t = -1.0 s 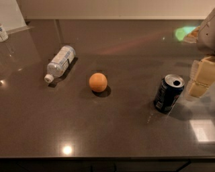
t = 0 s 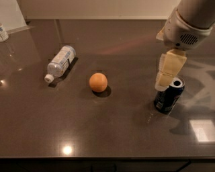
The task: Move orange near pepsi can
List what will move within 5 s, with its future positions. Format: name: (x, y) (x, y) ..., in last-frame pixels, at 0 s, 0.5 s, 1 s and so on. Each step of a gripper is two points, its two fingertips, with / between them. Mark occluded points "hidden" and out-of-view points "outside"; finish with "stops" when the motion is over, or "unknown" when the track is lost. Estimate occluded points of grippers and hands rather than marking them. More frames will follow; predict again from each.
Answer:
orange: (98, 82) (98, 82) (98, 82) (98, 82) (98, 82) (98, 82) (98, 82) (105, 74) (119, 62) (133, 62) (143, 67)
robot gripper: (161, 88)/(158, 38) (143, 89)/(139, 44) (127, 92)/(122, 50) (119, 96)/(113, 55) (111, 100)/(103, 60) (103, 100)/(96, 66) (98, 94)/(95, 74) (105, 85)/(102, 66) (119, 73)/(115, 54) (132, 72)/(130, 53) (141, 76)/(142, 58)

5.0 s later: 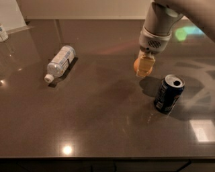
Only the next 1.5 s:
orange: (143, 67) (150, 73) (153, 79) (153, 82)
robot gripper: (141, 76)/(142, 58) (146, 81)/(150, 65) (148, 87)/(154, 71) (147, 90)/(154, 74)

